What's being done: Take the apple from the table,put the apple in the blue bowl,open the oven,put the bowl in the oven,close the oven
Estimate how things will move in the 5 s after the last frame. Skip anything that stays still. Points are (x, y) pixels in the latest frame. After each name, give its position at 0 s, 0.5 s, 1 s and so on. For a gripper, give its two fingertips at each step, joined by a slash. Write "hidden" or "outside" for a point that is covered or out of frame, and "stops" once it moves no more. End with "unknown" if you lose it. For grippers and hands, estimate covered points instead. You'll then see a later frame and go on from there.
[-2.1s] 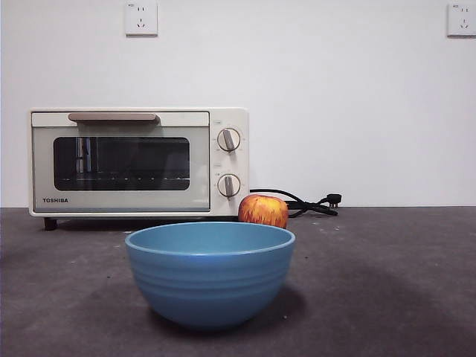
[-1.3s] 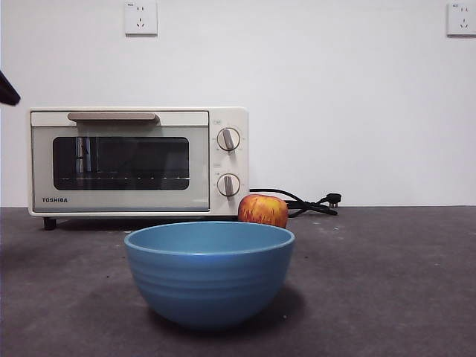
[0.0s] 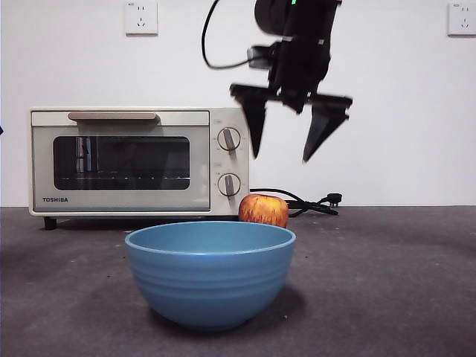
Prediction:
red-yellow apple: (263, 214) (263, 214) (267, 214) (239, 118) (222, 102) (204, 181) (211, 215) (207, 248) (207, 255) stops
left gripper: (1, 134)/(3, 131) outside outside outside outside outside outside outside (3, 101)/(7, 97) (40, 86)/(43, 83) (88, 91)/(91, 89)
right gripper: (255, 158)/(304, 162) (234, 192)/(292, 198) (241, 217)/(290, 223) (207, 130)/(268, 130) (179, 115)/(261, 115) (152, 193)/(247, 197) (158, 232)/(254, 231) (150, 247)/(251, 250) (157, 167)/(261, 187) (279, 76)/(330, 91) outside

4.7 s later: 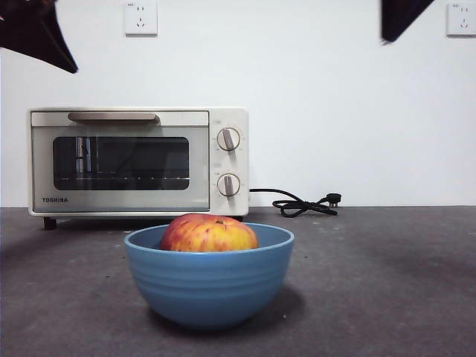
oven door with glass window: (120, 161) (120, 161) (120, 161) (116, 163) (112, 165) (105, 175) (99, 200) (98, 208) (99, 214) (99, 218) (99, 218)
left gripper: (74, 73)/(77, 70) (100, 107)/(103, 105) (98, 113)/(102, 111) (97, 121)/(101, 119) (94, 131)/(98, 129) (79, 157)/(84, 154) (59, 207)/(65, 203) (57, 204)/(63, 201) (45, 124)/(51, 120) (14, 33)/(20, 30) outside
right gripper: (384, 40)/(388, 43) outside outside outside outside outside outside outside outside (277, 141)/(291, 146) (257, 202)/(315, 209)

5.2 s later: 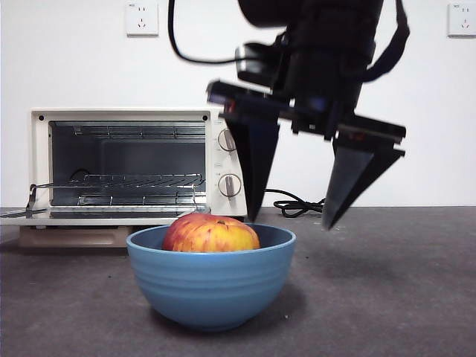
red-yellow apple: (210, 255) (203, 254) (190, 242) (139, 119) (100, 118) (159, 141) (162, 148) (163, 149) (162, 149) (150, 157) (150, 157)
blue bowl: (210, 274) (210, 273) (198, 257) (142, 133) (99, 129) (151, 153) (157, 160) (161, 160) (160, 159) (153, 162) (153, 162)
right gripper: (251, 222)/(326, 229) (255, 248)/(296, 253) (259, 234)/(269, 236) (198, 131)/(202, 135) (144, 130)/(147, 133) (188, 150)/(191, 154) (192, 157)/(196, 161) (195, 158)/(199, 161) (194, 156)/(198, 160) (184, 149)/(204, 155) (184, 150)/(204, 156)

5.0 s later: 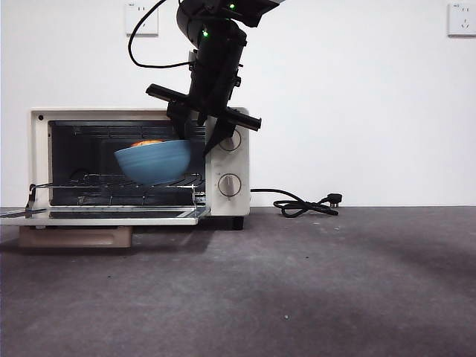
right gripper: (184, 150)/(204, 156) (184, 149)/(204, 157) (176, 143)/(194, 147) (176, 122)/(195, 125) (178, 71)/(199, 74) outside outside outside outside outside outside

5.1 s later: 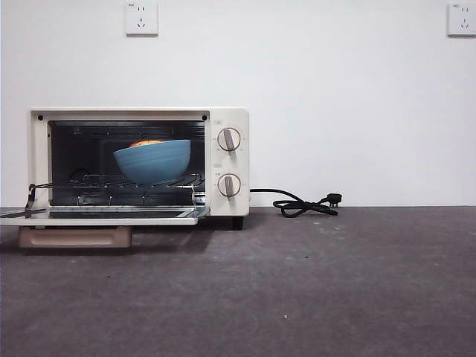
blue bowl: (153, 162) (153, 161) (158, 156) (165, 156) stops
oven door with glass window: (99, 218) (99, 217) (103, 191) (114, 164) (121, 161) stops
left gripper: outside outside outside (12, 123)/(14, 120) (22, 75)/(24, 72) (24, 42)/(28, 38) outside outside outside outside outside

